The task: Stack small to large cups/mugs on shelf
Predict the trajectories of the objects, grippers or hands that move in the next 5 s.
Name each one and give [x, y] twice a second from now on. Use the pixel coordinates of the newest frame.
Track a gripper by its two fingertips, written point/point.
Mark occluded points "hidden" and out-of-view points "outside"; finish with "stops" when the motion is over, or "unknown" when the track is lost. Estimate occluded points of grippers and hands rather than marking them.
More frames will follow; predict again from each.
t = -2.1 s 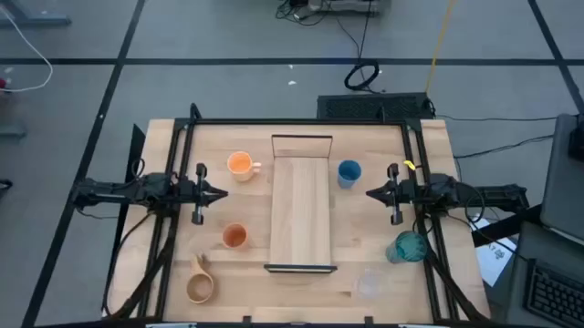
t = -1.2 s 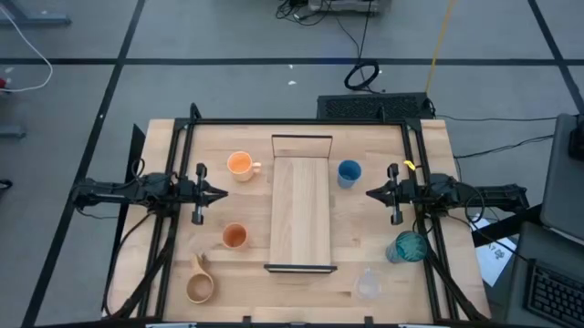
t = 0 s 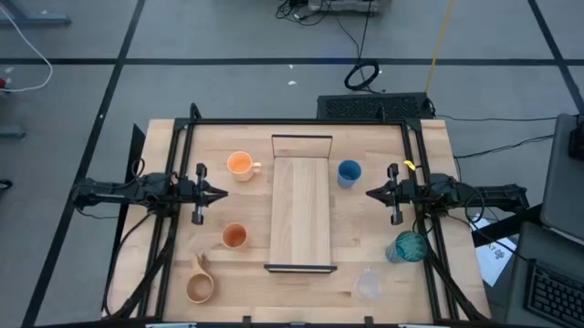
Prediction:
robot's left gripper: [228, 194]/[228, 195] [228, 194]/[228, 195] [228, 194]/[228, 195] [228, 194]/[228, 195] [228, 194]/[228, 195] [228, 194]/[228, 195] [228, 194]/[228, 195] [230, 192]/[230, 193] [223, 176]/[223, 178] [219, 159]/[218, 161] [228, 157]/[228, 159]
robot's right gripper: [365, 195]/[365, 195] [365, 195]/[365, 195] [365, 195]/[365, 195] [368, 190]/[368, 190] [367, 180]/[367, 180] [367, 172]/[367, 172] stops

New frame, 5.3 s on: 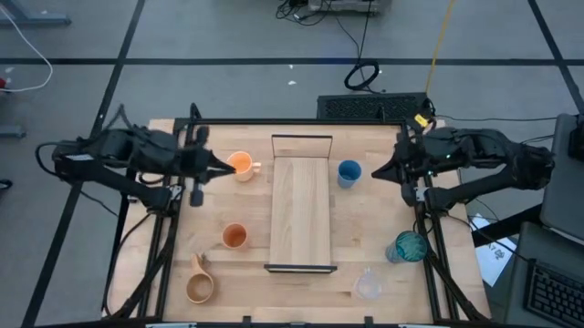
tall teal glass: [406, 248] [406, 248] hidden hidden hidden hidden hidden hidden hidden hidden [378, 226]
robot's left gripper: [239, 170]/[239, 172] [259, 187]/[259, 189] [261, 198]/[261, 200] [261, 206]/[261, 208] stops
robot's right gripper: [371, 177]/[371, 177] [369, 208]/[369, 208] [380, 238]/[380, 238] [396, 268]/[396, 268] [395, 271]/[402, 262] [400, 262]/[409, 252] [399, 259]/[408, 249] [399, 259]/[402, 254] [401, 256]/[401, 256] [395, 249]/[395, 249] [386, 239]/[386, 238]

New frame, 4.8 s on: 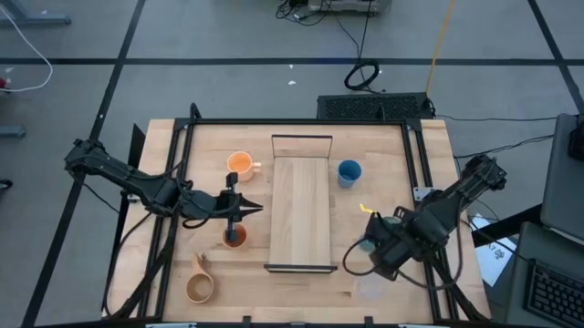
tall teal glass: [383, 236] [370, 211] [348, 178] [320, 171] [310, 158] stops
robot's right gripper: [386, 245]/[386, 245] [384, 222]/[384, 222] [362, 197]/[362, 197] [334, 195]/[334, 195] [330, 176]/[330, 176] stops

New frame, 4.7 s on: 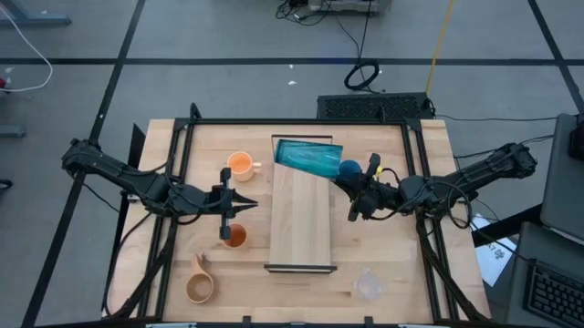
robot's right gripper: [331, 177]/[331, 177] [331, 177]/[331, 177] [331, 177]/[331, 177] [330, 180]/[330, 180] [330, 175]/[330, 175] [327, 154]/[327, 154] [317, 162]/[317, 162] [319, 162]/[319, 162] [327, 167]/[327, 167] stops

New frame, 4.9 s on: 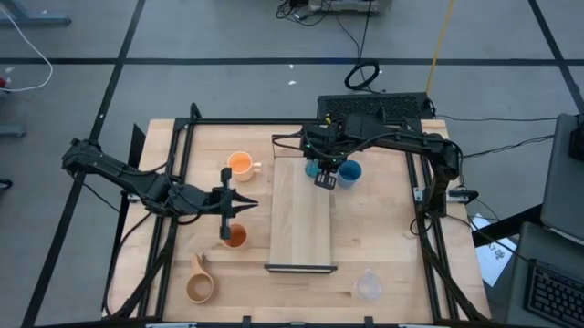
robot's right gripper: [325, 166]/[325, 166] [323, 167]/[323, 166] [323, 167]/[323, 166] [323, 168]/[323, 165] [322, 169]/[323, 165] [322, 172]/[324, 163] [321, 174]/[324, 164] [322, 172]/[325, 161] [314, 204]/[316, 193] [317, 202]/[320, 192] [320, 190]/[321, 186]

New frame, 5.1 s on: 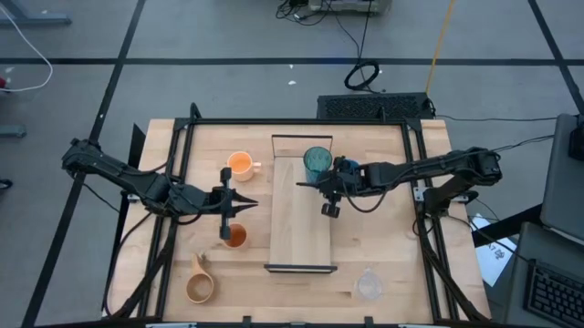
robot's left gripper: [258, 202]/[258, 204] [258, 202]/[258, 204] [258, 202]/[258, 204] [258, 202]/[258, 204] [258, 202]/[258, 204] [259, 204]/[259, 206] [269, 214]/[269, 216] [268, 221]/[268, 223] [263, 231]/[263, 232] [244, 248]/[243, 250] [238, 252]/[236, 259]
robot's right gripper: [320, 188]/[321, 186] [319, 180]/[319, 180] [319, 178]/[319, 178] [322, 182]/[322, 182] [334, 198]/[334, 198] [334, 211]/[334, 211] [336, 219]/[336, 219] [352, 224]/[352, 224] [362, 247]/[362, 247] [370, 272]/[370, 272] [371, 271]/[371, 271]

